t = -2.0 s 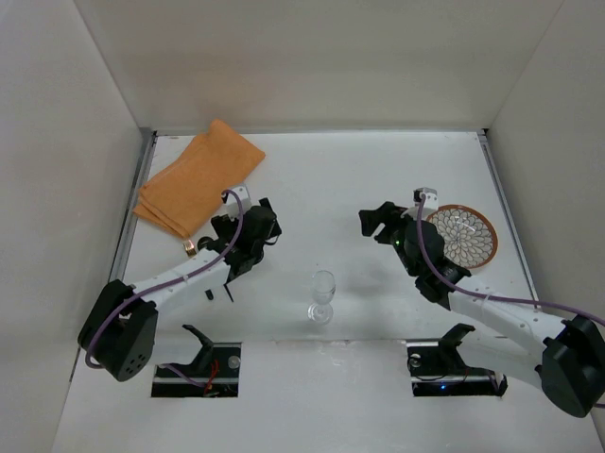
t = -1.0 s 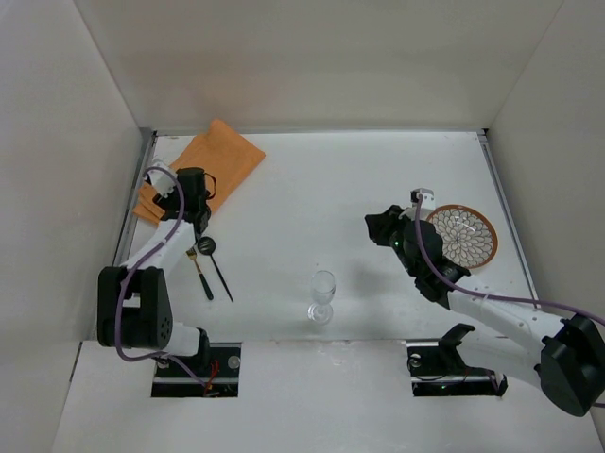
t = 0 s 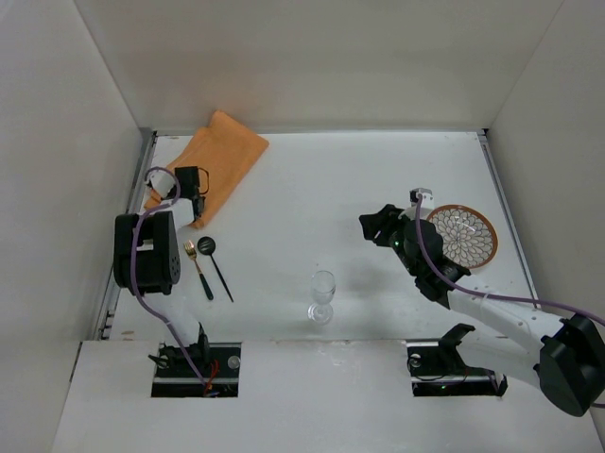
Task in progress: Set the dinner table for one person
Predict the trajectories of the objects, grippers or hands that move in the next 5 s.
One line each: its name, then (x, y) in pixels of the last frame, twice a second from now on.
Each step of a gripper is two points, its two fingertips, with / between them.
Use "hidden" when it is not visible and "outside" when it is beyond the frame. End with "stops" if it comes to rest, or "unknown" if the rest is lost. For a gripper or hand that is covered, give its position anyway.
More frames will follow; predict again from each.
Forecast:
orange cloth placemat: (208, 170) (236, 163) (267, 177) (264, 177) (263, 179) (263, 179) (263, 179) (263, 179) (266, 178) (285, 174) (302, 182)
robot's left gripper: (190, 209)/(192, 205) (245, 187)/(248, 184) (293, 196)/(301, 191) (270, 214)/(285, 204) (255, 225)/(274, 212) (220, 228)/(238, 210) (227, 220)/(237, 210) (226, 213)/(232, 208) (252, 183)/(255, 181) (357, 174)/(360, 174) (323, 187)/(340, 185)
robot's right gripper: (361, 216)/(373, 217) (361, 216)/(373, 218) (365, 214)/(377, 216) (363, 216)/(376, 219) (363, 216)/(376, 219) (362, 217)/(376, 219) (358, 219)/(372, 221) (356, 220)/(370, 222) (355, 221)/(369, 223) (383, 210)/(397, 216) (392, 218)/(399, 221)

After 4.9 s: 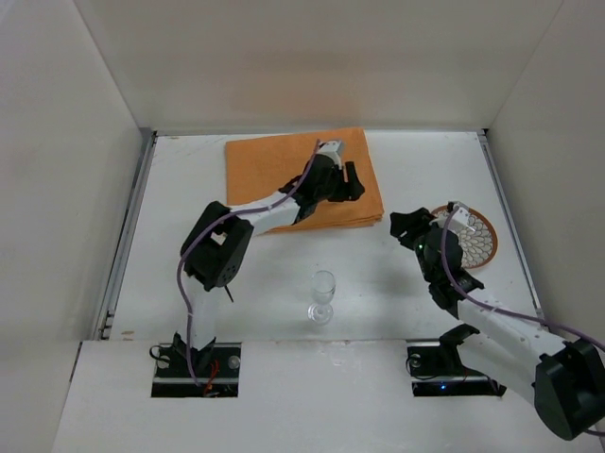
orange cloth placemat: (302, 182) (302, 182) (306, 182) (320, 180) stops
patterned plate with brown rim: (461, 236) (461, 236) (461, 236) (461, 236) (461, 236) (461, 236) (461, 236) (460, 236) (458, 231) (454, 228) (369, 173)
robot's left gripper: (346, 188)/(363, 189) (233, 219)/(248, 208) (224, 187)/(231, 181) (250, 177)/(257, 173) (237, 190)/(253, 179) (250, 224)/(260, 219) (251, 234)/(269, 225) (258, 237)/(277, 229) (259, 237)/(278, 229) (258, 237)/(277, 228) (253, 235)/(272, 226)
robot's right gripper: (393, 213)/(404, 219) (386, 218)/(394, 223) (381, 218)/(387, 220) (379, 220)/(385, 222) (377, 216)/(391, 221) (394, 218)/(394, 218) (466, 221)/(476, 239) (476, 252)/(484, 272) (462, 253)/(466, 263) (467, 251)/(467, 251) (402, 190)/(402, 190)

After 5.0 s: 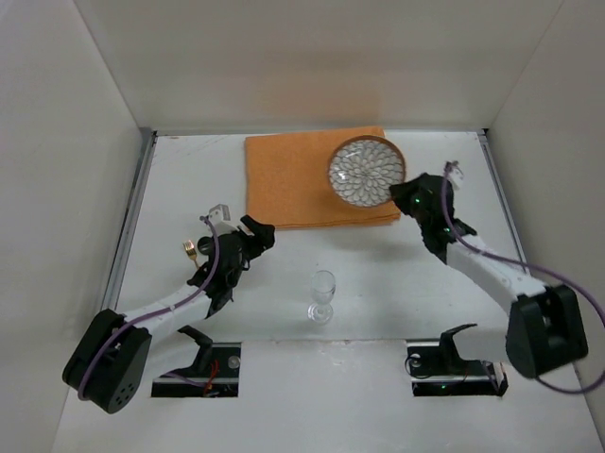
patterned plate with brown rim: (367, 172) (319, 165) (316, 172) stops
robot's right gripper: (393, 187)/(393, 187) (343, 174)/(343, 174) (334, 176)/(340, 184) (362, 181)/(371, 190) (392, 196)/(403, 202) (396, 209)/(404, 213) (398, 202)/(405, 205) (372, 143)/(372, 143) (389, 177)/(389, 177) (403, 170)/(404, 170) (342, 214)/(344, 213)

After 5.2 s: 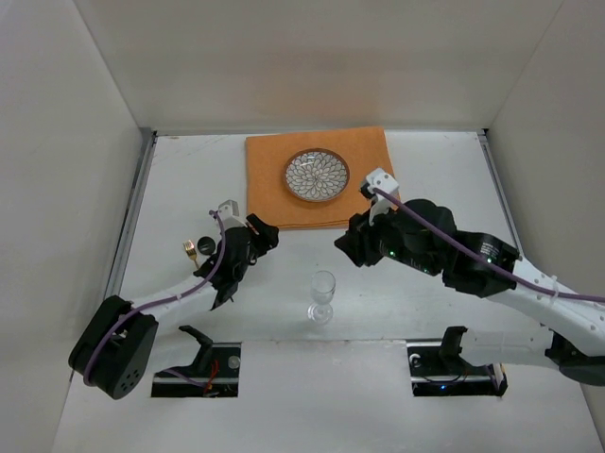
clear stemmed glass: (322, 296) (322, 296) (322, 296) (325, 263) (330, 206) (369, 126) stops
robot's right gripper: (336, 239)/(345, 232) (327, 268)/(336, 257) (326, 270)/(334, 259) (326, 275)/(327, 274) (344, 195)/(345, 195) (389, 97)/(390, 97) (388, 115)/(389, 115) (387, 118)/(388, 118) (380, 108)/(393, 107) (379, 103)/(394, 103) (397, 83)/(404, 83)

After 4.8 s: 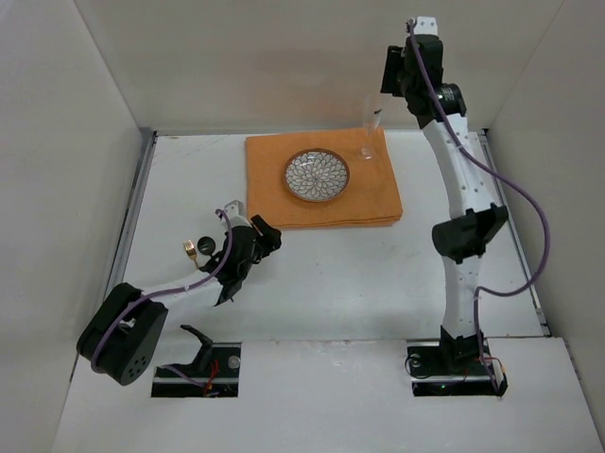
black spoon: (216, 266) (216, 266) (216, 266) (216, 266) (217, 265) (230, 253) (312, 205) (357, 183) (370, 182) (368, 185) (368, 186)
robot's left gripper: (264, 237)/(278, 231) (250, 233)/(261, 228) (210, 258)/(222, 250) (213, 265)/(221, 260) (214, 265)/(217, 263) (216, 257)/(219, 256) (307, 194)/(309, 194) (361, 176)/(363, 175) (370, 177)/(373, 176) (365, 185)/(370, 184) (359, 186)/(368, 184)
robot's right gripper: (388, 79)/(405, 80) (376, 175)/(378, 175) (361, 223)/(365, 223) (354, 225)/(360, 224) (357, 223)/(363, 223) (365, 220)/(371, 220) (381, 215)/(393, 218) (398, 215)/(409, 220) (400, 213)/(412, 219) (399, 214)/(411, 220) (405, 217)/(406, 217)

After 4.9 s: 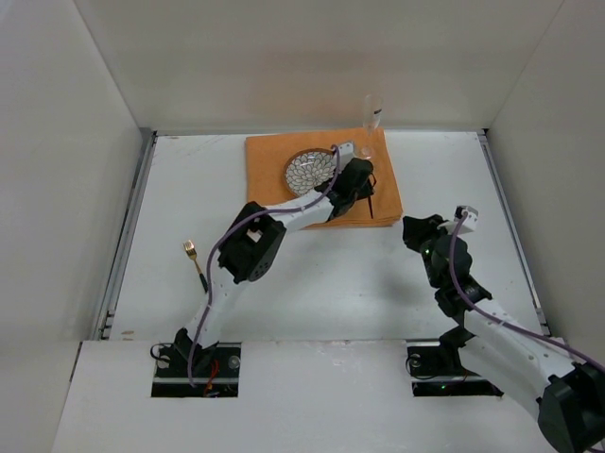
gold fork with dark handle: (199, 270) (199, 270) (199, 270) (199, 270) (199, 270) (207, 258) (229, 229) (258, 194) (272, 186) stops
robot's left gripper: (360, 187)/(369, 185) (285, 192)/(305, 186) (195, 270)/(211, 256) (198, 286)/(209, 276) (202, 288)/(209, 281) (207, 280)/(210, 276) (222, 254)/(226, 252) (269, 197)/(274, 196) (273, 200)/(276, 199) (265, 201)/(281, 197) (240, 215)/(272, 205)
robot's right gripper: (405, 217)/(406, 217) (385, 224)/(386, 224) (371, 225)/(372, 225) (370, 225)/(371, 226) (373, 221)/(376, 222) (372, 219)/(381, 221) (371, 219)/(382, 221) (370, 221)/(380, 223) (369, 221)/(380, 223) (369, 222)/(380, 224) (372, 224)/(374, 225)

